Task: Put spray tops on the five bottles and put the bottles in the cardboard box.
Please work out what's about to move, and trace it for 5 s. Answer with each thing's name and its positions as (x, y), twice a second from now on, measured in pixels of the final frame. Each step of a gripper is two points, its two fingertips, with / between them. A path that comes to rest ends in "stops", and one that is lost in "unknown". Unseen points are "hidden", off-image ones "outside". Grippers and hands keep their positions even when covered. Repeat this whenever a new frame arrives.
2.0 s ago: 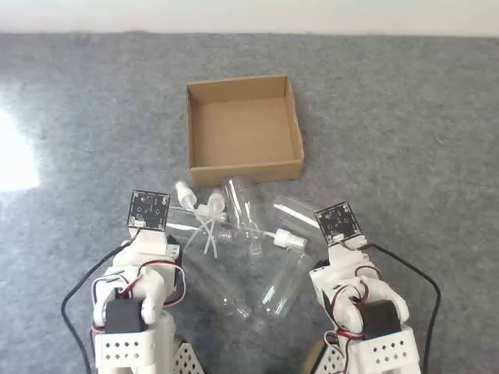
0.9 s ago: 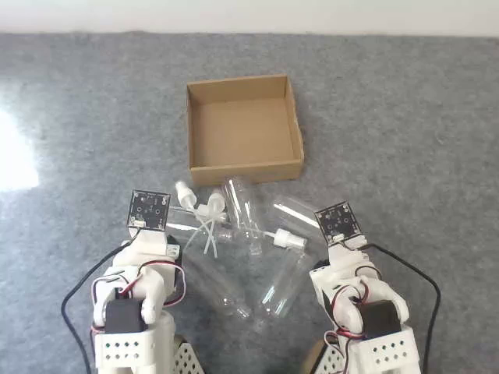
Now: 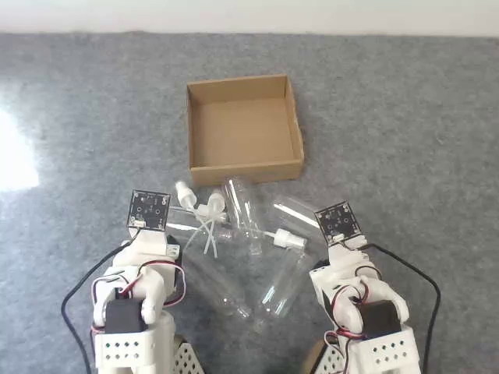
right gripper: (325, 263)/(334, 260) (325, 263)/(334, 260) (325, 263)/(334, 260) (328, 262)/(337, 260) (336, 260)/(345, 258) (341, 256)/(350, 255) (346, 238)/(355, 236) (356, 212)/(365, 209) (355, 201)/(365, 199) (336, 213)/(345, 208) (309, 222)/(321, 213)

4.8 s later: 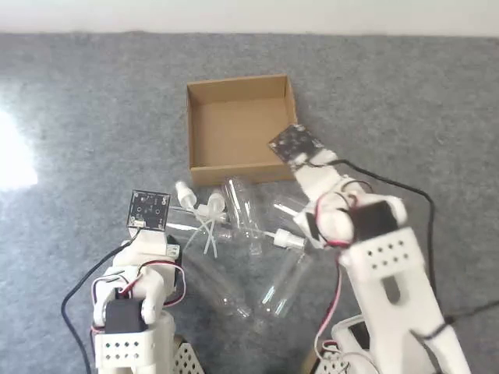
clear plastic bottle: (310, 221) (310, 221) (310, 221) (310, 221) (310, 221) (314, 220) (323, 218) (335, 215) (343, 211) (350, 206) (355, 199)
right gripper: (316, 221)/(325, 215) (300, 223)/(315, 210) (288, 230)/(310, 208) (290, 234)/(313, 208) (295, 234)/(314, 209) (300, 231)/(320, 209) (309, 225)/(331, 208) (321, 216)/(346, 208) (332, 205)/(356, 211) (342, 194)/(364, 211) (352, 185)/(367, 208)

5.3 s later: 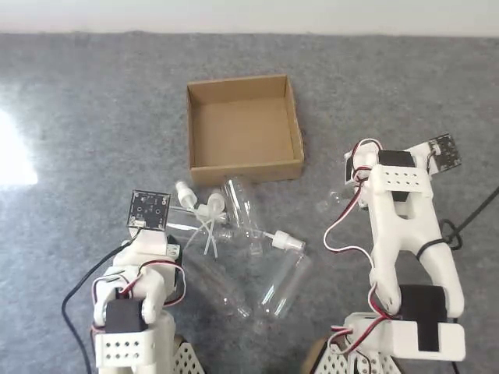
clear plastic bottle: (359, 195) (362, 194) (366, 194) (367, 193) (368, 198) (369, 205) stops
right gripper: (359, 180)/(367, 206) (363, 180)/(369, 207) (367, 179)/(372, 208) (369, 179)/(373, 209) (369, 180)/(373, 214) (368, 180)/(373, 222) (369, 173)/(375, 219) (372, 170)/(381, 217) (367, 177)/(389, 212) (362, 184)/(396, 206) (358, 192)/(402, 199)

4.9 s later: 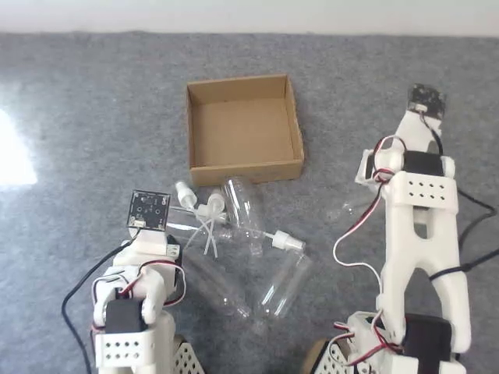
clear plastic bottle: (369, 205) (369, 205) (369, 205) (369, 205) (369, 205) (369, 205) (371, 206) (372, 206) (378, 209) (382, 212) (381, 214)
right gripper: (359, 190)/(402, 201) (356, 199)/(400, 193) (357, 211)/(391, 186) (360, 217)/(382, 184) (362, 222)/(374, 185) (360, 223)/(371, 187) (354, 225)/(372, 192) (353, 222)/(376, 192) (361, 229)/(380, 195) (366, 233)/(383, 198) (362, 231)/(384, 200)

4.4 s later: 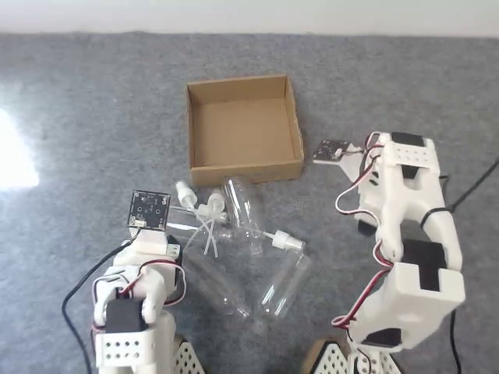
clear plastic bottle: (382, 211) (381, 214) (380, 216) (378, 219) (379, 220) (379, 221) (380, 222) (378, 224) (375, 226) (373, 228) (374, 230)
right gripper: (367, 234)/(383, 198) (363, 231)/(384, 200) (358, 229)/(385, 202) (354, 226)/(386, 203) (353, 223)/(387, 206) (353, 222)/(386, 208) (354, 223)/(385, 208) (352, 227)/(382, 207) (349, 230)/(378, 206) (347, 234)/(373, 208) (348, 239)/(372, 210)

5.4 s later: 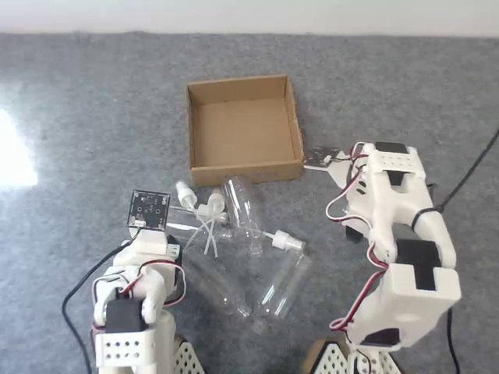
clear plastic bottle: hidden hidden hidden (361, 229) (357, 225) (356, 222) (358, 224) (354, 220) (349, 215) (345, 210) (344, 210)
left gripper: (167, 253)/(157, 252) (167, 253)/(157, 252) (167, 253)/(157, 252) (167, 253)/(157, 252) (167, 253)/(157, 252) (167, 253)/(157, 252) (167, 253)/(157, 252) (167, 253)/(157, 252) (167, 253)/(157, 252) (167, 253)/(157, 252) (155, 241)/(146, 240)
right gripper: (357, 242)/(381, 213) (358, 242)/(383, 215) (355, 244)/(382, 219) (338, 237)/(367, 217) (333, 222)/(364, 210) (334, 213)/(366, 207) (337, 216)/(370, 211) (333, 211)/(367, 207) (328, 203)/(363, 201) (322, 196)/(359, 194) (322, 194)/(359, 193)

